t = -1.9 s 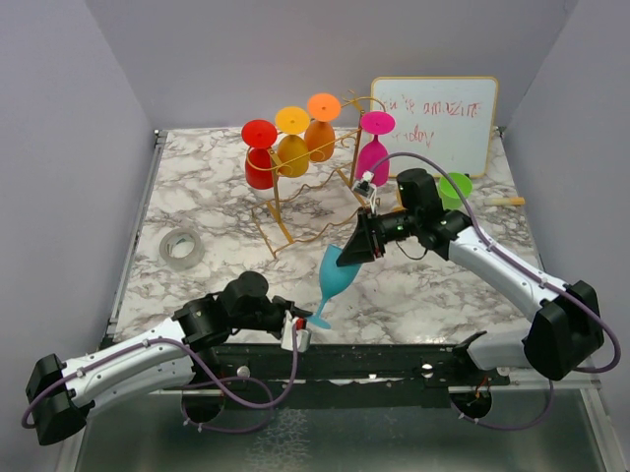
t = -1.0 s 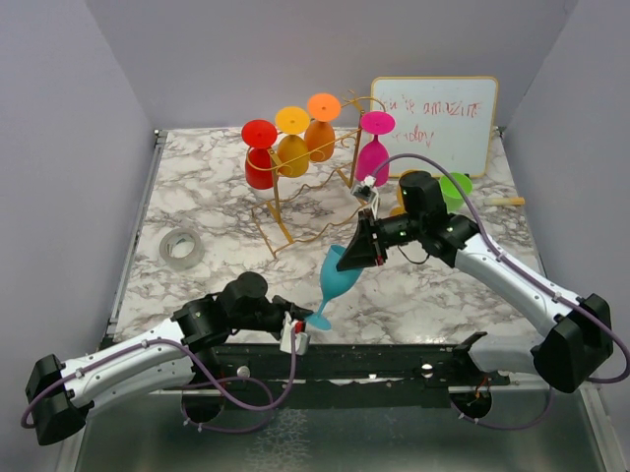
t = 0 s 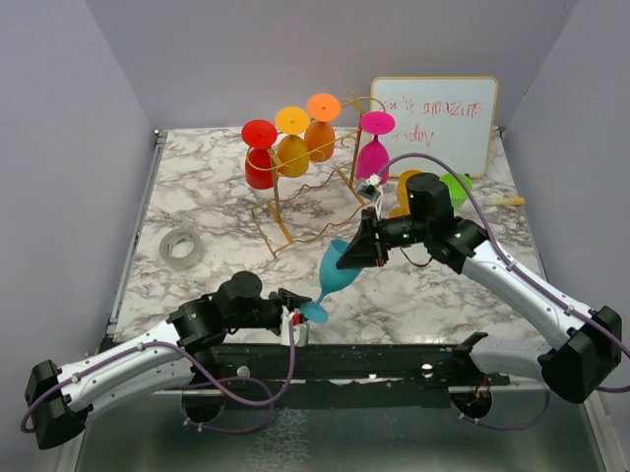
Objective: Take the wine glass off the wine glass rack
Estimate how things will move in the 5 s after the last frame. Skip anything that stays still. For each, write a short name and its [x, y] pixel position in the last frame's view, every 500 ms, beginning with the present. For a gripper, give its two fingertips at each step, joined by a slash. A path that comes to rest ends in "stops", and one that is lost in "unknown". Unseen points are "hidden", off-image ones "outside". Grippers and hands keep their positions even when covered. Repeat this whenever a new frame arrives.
blue wine glass: [333, 278] [342, 267] [358, 259] [376, 252] [393, 251] [411, 241] [410, 231] [412, 224] stops
robot's left gripper: [312, 302]/[310, 317] [313, 289]/[309, 328] [301, 266]/[311, 306] [287, 249]/[312, 281] [280, 247]/[310, 272] [276, 247]/[306, 274] [272, 249]/[302, 274] stops
robot's right gripper: [337, 264]/[337, 264] [339, 257]/[340, 256] [354, 243]/[354, 243] [370, 239]/[371, 239] [391, 242]/[392, 242] [407, 232]/[408, 232] [400, 220]/[401, 220] [402, 211]/[403, 211] stops

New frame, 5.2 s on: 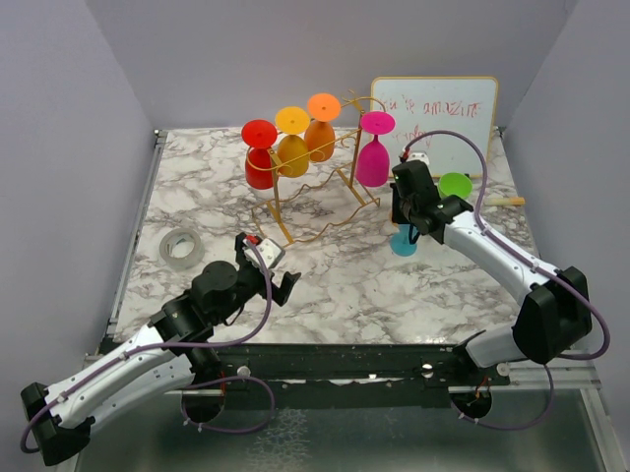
robot's left gripper: [270, 246]/[299, 272] [261, 236]/[292, 259] [263, 237]/[294, 260] [261, 236]/[292, 259] [258, 236]/[290, 256] [257, 236]/[289, 256] [257, 236]/[289, 256] [260, 238]/[291, 258] stops
robot's right gripper: [399, 210]/[400, 210] [394, 211]/[403, 210] [394, 207]/[404, 207] [396, 185]/[407, 185] [406, 134]/[423, 140] [392, 123]/[406, 131] [379, 126]/[391, 133] [383, 123]/[390, 128] [385, 123]/[389, 126] [387, 119]/[389, 122] [390, 122]/[390, 123]

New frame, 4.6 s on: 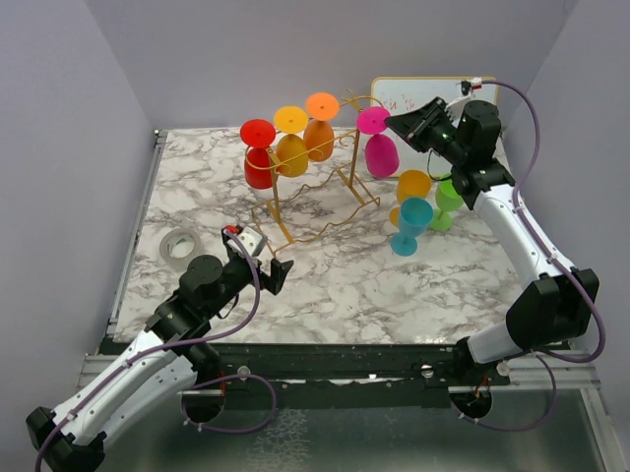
pink wine glass: [378, 144] [377, 142] [376, 141] [377, 141] [377, 141] [378, 141] [379, 146] [375, 174] [365, 208] [345, 236] [340, 241]
robot's left gripper: [262, 239]/[293, 260] [263, 241]/[293, 262] [263, 241]/[293, 263] [263, 241]/[293, 263] [258, 240]/[289, 260] [254, 238]/[286, 258] [250, 237]/[283, 256] [252, 234]/[285, 255] [289, 233]/[313, 260] [312, 235]/[327, 260] [325, 251]/[332, 262]
robot's right gripper: [387, 120]/[389, 122] [391, 122]/[391, 122] [394, 123]/[394, 123] [393, 125]/[393, 126] [397, 124]/[397, 125] [397, 125]/[397, 125] [398, 130]/[398, 130] [391, 169]/[391, 169] [384, 203]/[384, 203] [356, 231]/[356, 231] [352, 236]/[352, 236]

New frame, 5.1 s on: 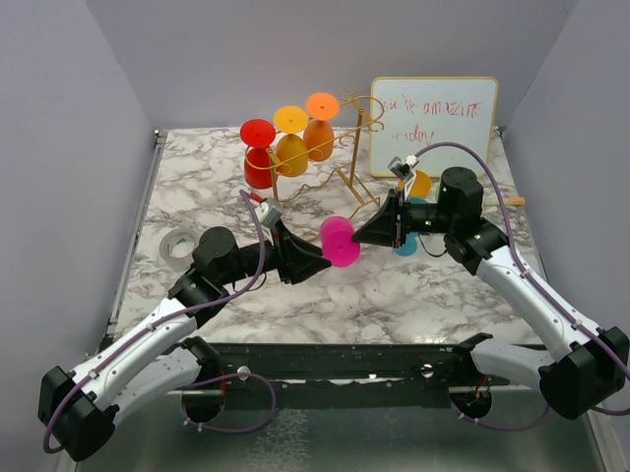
pink wine glass: [340, 241] [338, 238] [337, 234] [334, 230] [332, 231] [333, 236] [332, 232] [326, 234] [327, 244] [329, 257] [333, 266]
robot's left gripper: [326, 251]/[331, 261] [329, 255]/[332, 259] [331, 257]/[331, 258] [330, 258]/[330, 258] [328, 256]/[328, 257] [331, 253]/[332, 256] [332, 256]/[332, 256] [328, 263]/[328, 263] [321, 283]/[321, 283] [314, 300]/[314, 300] [314, 308]/[314, 308]
robot's right gripper: [352, 237]/[352, 236] [352, 240]/[352, 240] [351, 240]/[351, 240] [350, 245]/[349, 242] [349, 247]/[349, 247] [349, 248]/[349, 248] [349, 252]/[349, 249] [345, 254]/[348, 245] [344, 245]/[353, 235] [351, 221]/[365, 208] [339, 227]/[349, 211]

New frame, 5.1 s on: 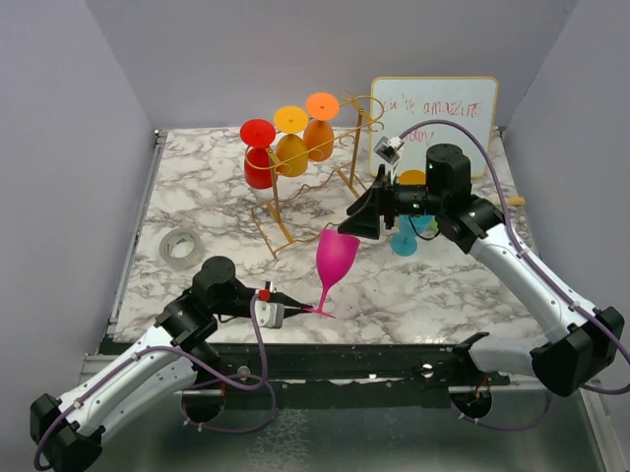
robot's left gripper: [313, 310]/[313, 310] [312, 308]/[312, 308] [312, 307]/[312, 307] [312, 308]/[312, 308] [312, 306]/[311, 311] [312, 310]/[312, 310] [311, 311]/[311, 311] [311, 312]/[311, 312] [311, 312]/[311, 312] [310, 303]/[309, 316] [309, 296]/[308, 316]
robot's right gripper: [338, 229]/[346, 212] [333, 239]/[334, 232] [335, 241]/[334, 238] [335, 241]/[335, 241] [335, 243]/[335, 243] [337, 247]/[336, 246] [339, 252]/[338, 249] [336, 255]/[335, 253] [335, 256]/[335, 255] [337, 259]/[337, 258] [339, 259]/[339, 258]

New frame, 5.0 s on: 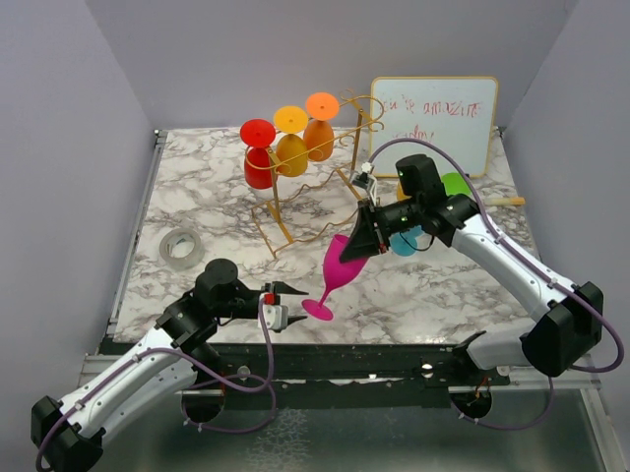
pink wine glass: [338, 273] [354, 268] [397, 265] [440, 250] [454, 239] [455, 227] [456, 222] [455, 224] stops
robot's left gripper: [309, 296]/[308, 316] [301, 274]/[306, 308] [290, 257]/[306, 293] [275, 246]/[296, 280] [271, 244]/[293, 277] stops
robot's right gripper: [339, 259]/[339, 258] [351, 255]/[351, 255] [387, 251]/[388, 251] [435, 244]/[436, 244] [448, 225]/[449, 225] [450, 216]/[451, 216] [450, 211]/[451, 211] [448, 213]/[449, 213] [445, 215]/[447, 215] stops

